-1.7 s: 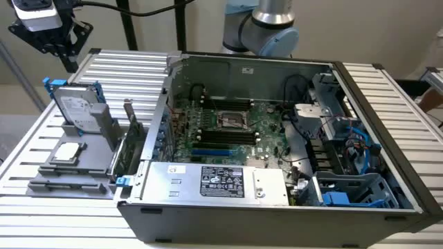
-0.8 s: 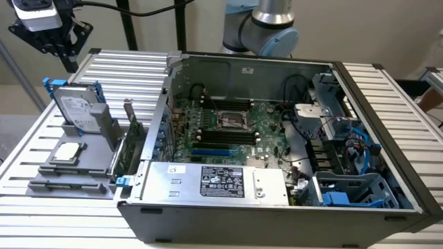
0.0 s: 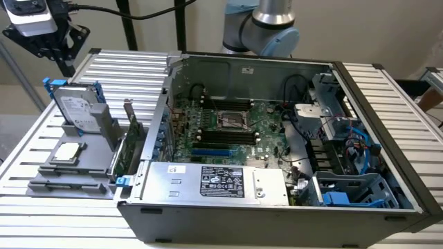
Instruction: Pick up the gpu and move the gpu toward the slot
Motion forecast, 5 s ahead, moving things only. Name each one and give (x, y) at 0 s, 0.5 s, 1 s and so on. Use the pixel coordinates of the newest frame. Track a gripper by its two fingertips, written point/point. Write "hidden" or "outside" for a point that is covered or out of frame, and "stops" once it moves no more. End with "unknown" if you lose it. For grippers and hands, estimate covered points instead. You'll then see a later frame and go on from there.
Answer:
gripper: (71, 76)/(70, 76) (66, 83)/(66, 83) (66, 90)/(66, 90) (73, 96)/(73, 96) (84, 100)/(84, 100) (97, 104)/(96, 104) (107, 105)/(107, 105) (109, 105)/(104, 105) (114, 105)/(99, 105) (120, 106)/(94, 105) (121, 110)/(95, 109)

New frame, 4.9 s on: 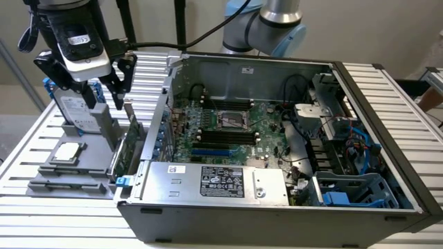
gripper: (121, 109)/(95, 108) (122, 112)/(97, 112) (123, 116)/(98, 115) (125, 120)/(100, 119) (126, 123)/(102, 122) (127, 126)/(103, 125) (128, 129)/(104, 129) (128, 132)/(105, 131) (128, 135)/(105, 135) (128, 138)/(105, 137) (129, 140)/(107, 140)

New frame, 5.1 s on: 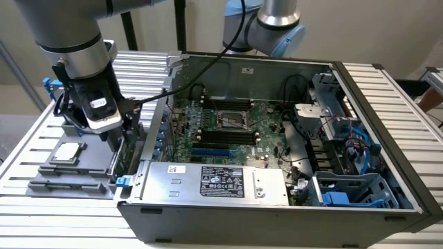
gripper: (129, 141)/(107, 140) (129, 143)/(108, 143) (130, 145)/(109, 145) (131, 146)/(110, 145) (131, 147)/(110, 146) (132, 148)/(112, 147) stops

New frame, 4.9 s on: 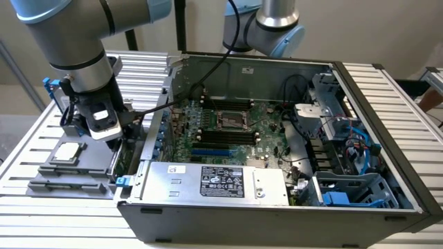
gripper: (132, 149)/(113, 148) (129, 149)/(116, 149) (126, 149)/(119, 149) (126, 149)/(119, 149) (126, 149)/(119, 149) (126, 149)/(119, 149) (126, 149)/(119, 149) (126, 149)/(119, 149) (126, 147)/(118, 147) (125, 145)/(117, 144) (125, 142)/(117, 141)

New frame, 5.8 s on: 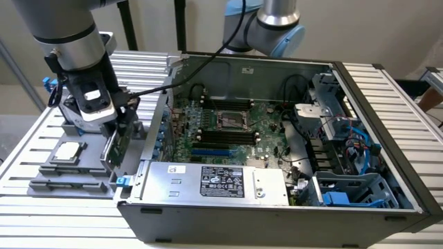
green graphics card: (118, 139) (116, 132) (113, 125) (111, 116) (113, 108) (115, 101) (122, 94) (132, 89) (144, 88) (156, 89) (168, 90)
gripper: (123, 134)/(115, 134) (121, 128)/(113, 128) (118, 120)/(109, 120) (115, 112)/(106, 112) (115, 104)/(106, 103) (120, 95)/(111, 94) (127, 85)/(117, 85) (138, 77)/(127, 76) (151, 75)/(141, 75) (165, 76)/(154, 76) (178, 77)/(168, 76)

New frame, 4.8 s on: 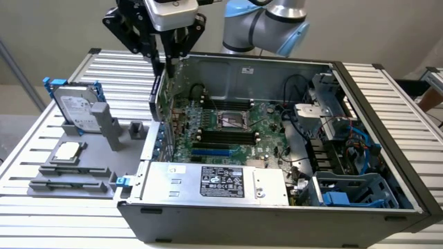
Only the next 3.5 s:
green graphics card: (163, 89) (176, 90) (188, 92) (202, 93) (217, 95) (229, 97) (238, 99) (246, 100)
gripper: (173, 77)/(162, 76) (186, 77)/(176, 77) (199, 78)/(189, 77) (213, 80)/(202, 79) (225, 83)/(215, 82) (237, 86)/(227, 85) (248, 89)/(238, 88) (253, 90)/(243, 89)

